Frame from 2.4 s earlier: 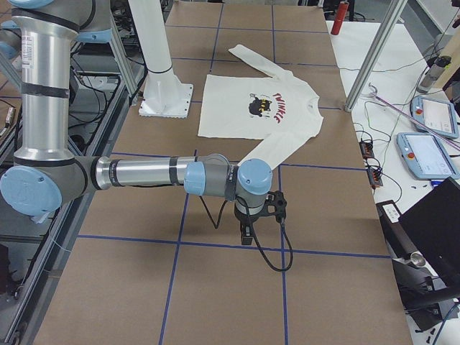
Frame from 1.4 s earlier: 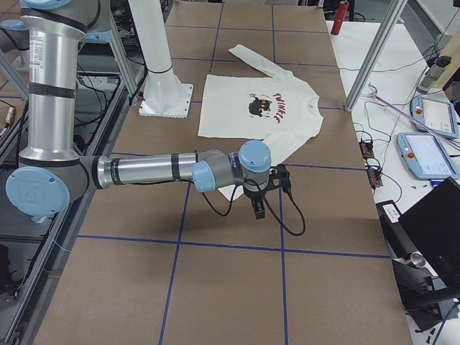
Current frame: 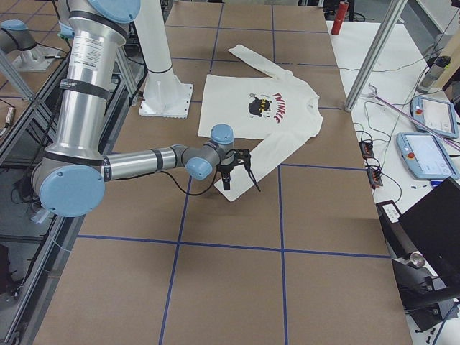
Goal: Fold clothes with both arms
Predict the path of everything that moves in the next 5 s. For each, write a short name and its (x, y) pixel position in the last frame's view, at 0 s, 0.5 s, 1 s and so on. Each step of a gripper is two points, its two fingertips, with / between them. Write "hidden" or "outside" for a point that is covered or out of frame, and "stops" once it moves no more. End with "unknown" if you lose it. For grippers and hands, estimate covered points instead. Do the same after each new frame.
robot's right gripper: (226, 172)/(227, 189) (225, 178)/(225, 195) (224, 182)/(225, 199) (225, 185)/(225, 199) (225, 188)/(225, 198) (225, 186)/(225, 200) (225, 187)/(225, 201) (225, 189)/(225, 198) (228, 186)/(228, 187) (249, 146)/(249, 147) (283, 96)/(283, 97)

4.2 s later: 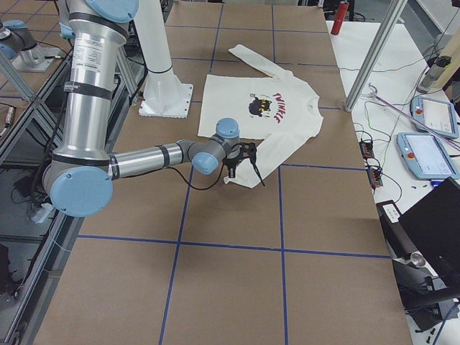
robot's left gripper: outside outside outside outside outside outside (268, 3)/(266, 9) (254, 28)/(256, 33) (238, 39)/(242, 45) (235, 42)/(240, 49) (234, 44)/(239, 51)
robot's right gripper: (233, 174)/(233, 174) (264, 124)/(264, 125) (292, 77)/(292, 77) (286, 65)/(286, 66) (281, 62)/(281, 63) (282, 51)/(283, 60) (278, 48)/(279, 61) (279, 69)/(281, 81) (276, 90)/(280, 102) stops

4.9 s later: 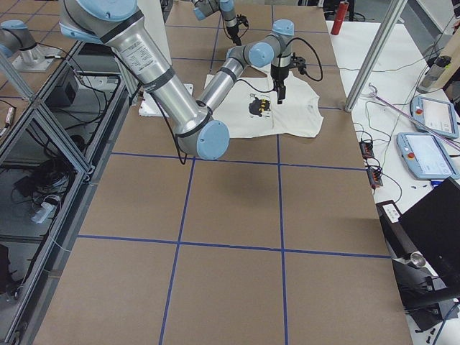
robot's left gripper: (234, 44)/(239, 51) (233, 46)/(238, 52) (235, 49)/(237, 52) (236, 50)/(236, 51) (242, 51)/(243, 51) (271, 44)/(271, 44) (298, 60)/(298, 60) (297, 87)/(298, 88) (296, 105)/(298, 106) (293, 104)/(300, 108) (278, 88)/(283, 94)
robot's right gripper: (275, 92)/(279, 104) (275, 91)/(279, 104) (275, 91)/(279, 103) (275, 91)/(279, 103) (270, 97)/(274, 110) (256, 114)/(259, 128) (251, 121)/(253, 135) (251, 120)/(253, 134) (251, 119)/(253, 133) (251, 118)/(253, 132) (243, 109)/(242, 123)

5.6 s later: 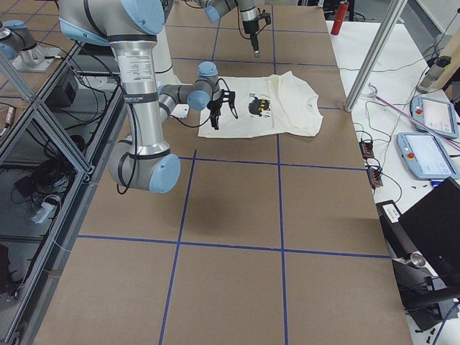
robot's left gripper: (256, 52)/(257, 58) (252, 49)/(252, 55) (252, 50)/(252, 55) (251, 50)/(252, 55) (251, 50)/(252, 55) (251, 50)/(251, 56) (232, 62)/(234, 68) (212, 70)/(214, 77) (209, 71)/(211, 78) (209, 73)/(211, 79) (209, 75)/(210, 78)
robot's right gripper: (218, 117)/(216, 130) (204, 126)/(201, 139) (201, 127)/(198, 139) (200, 133)/(199, 137) (200, 133)/(199, 137) (200, 134)/(200, 134) (201, 128)/(201, 128) (202, 123)/(202, 123) stops

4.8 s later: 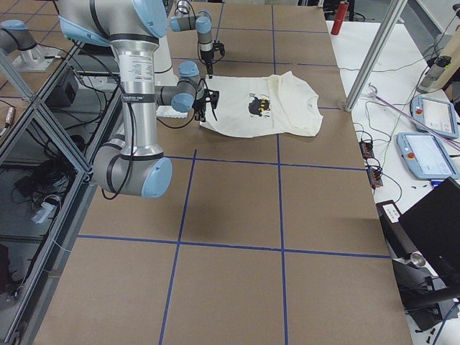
cream long-sleeved shirt: (260, 106) (260, 106) (260, 105) (260, 104) (248, 100) (248, 100) (250, 101) (253, 101) (255, 101) (258, 102) (260, 103)
robot's left gripper: (209, 73)/(210, 79) (209, 76)/(210, 78) (209, 77)/(209, 77) (208, 71)/(208, 71) (199, 57)/(199, 57) (191, 49)/(191, 49) (210, 48)/(210, 48) (223, 48)/(223, 49) (242, 47)/(242, 48) (257, 51)/(257, 51) (267, 59)/(267, 59)
robot's right gripper: (204, 121)/(204, 121) (204, 120)/(204, 120) (205, 119)/(205, 120) (204, 116)/(204, 116) (189, 105)/(189, 105) (181, 96)/(181, 97) (208, 94)/(208, 95) (231, 99)/(231, 100) (254, 99)/(253, 99) (274, 105)/(274, 105) (287, 114)/(287, 115)

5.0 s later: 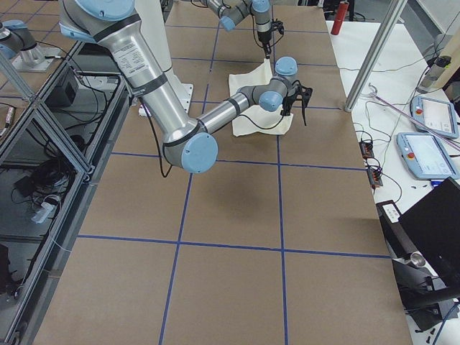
cream long-sleeved shirt: (260, 103) (261, 104) (261, 104) (261, 104) (261, 104) (261, 104) (261, 104) (258, 105) (242, 114) (225, 123) (221, 126)
robot's left gripper: (267, 59)/(267, 59) (270, 62)/(270, 62) (270, 61)/(272, 65) (268, 53)/(273, 61) (266, 50)/(271, 58) (265, 50)/(270, 57) (265, 50)/(270, 57) (264, 50)/(269, 57) (264, 50)/(269, 57) (260, 52)/(265, 59) (246, 63)/(251, 70)
robot's right gripper: (288, 114)/(288, 115) (290, 112)/(290, 113) (291, 109)/(288, 116) (269, 109)/(265, 124) (246, 123)/(242, 137) (244, 124)/(241, 137) (245, 128)/(242, 138) (244, 131)/(244, 131) (220, 131)/(220, 131) (177, 142)/(177, 142) (185, 123)/(183, 131)

